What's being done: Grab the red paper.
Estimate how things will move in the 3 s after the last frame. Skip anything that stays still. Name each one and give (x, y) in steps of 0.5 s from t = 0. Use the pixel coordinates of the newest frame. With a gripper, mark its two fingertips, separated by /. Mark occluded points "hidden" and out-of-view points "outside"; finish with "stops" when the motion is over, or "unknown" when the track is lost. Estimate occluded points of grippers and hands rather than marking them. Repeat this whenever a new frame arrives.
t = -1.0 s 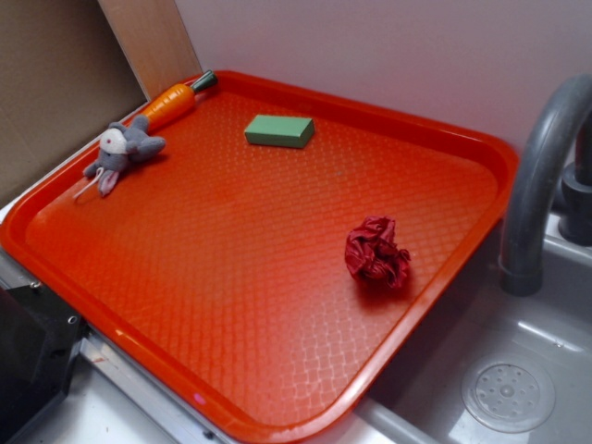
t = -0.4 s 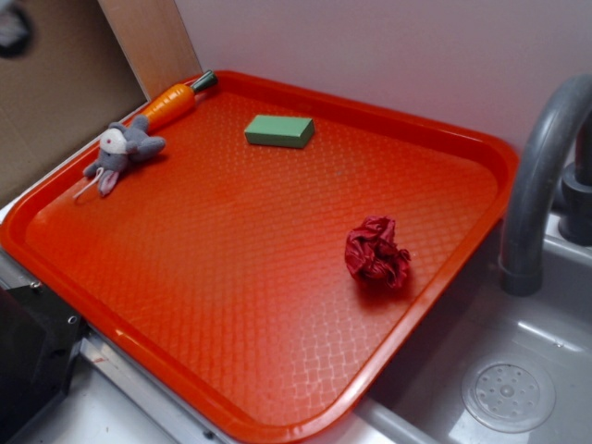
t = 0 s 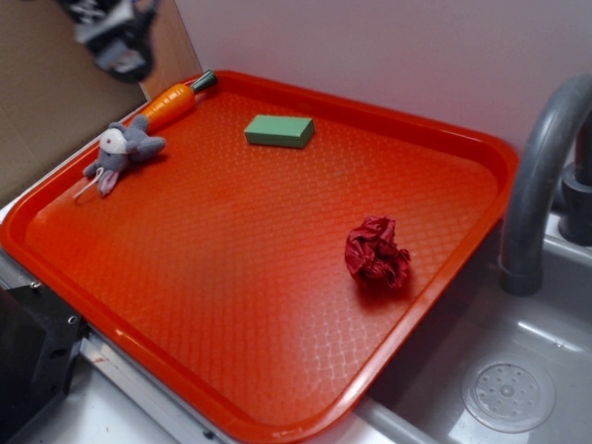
robot's right gripper: outside/(145, 50) (319, 36)/(288, 103) (395, 156)/(321, 200) (407, 232)/(319, 245) (419, 268)/(332, 276) (432, 287)/(354, 295) (395, 250)/(336, 266)

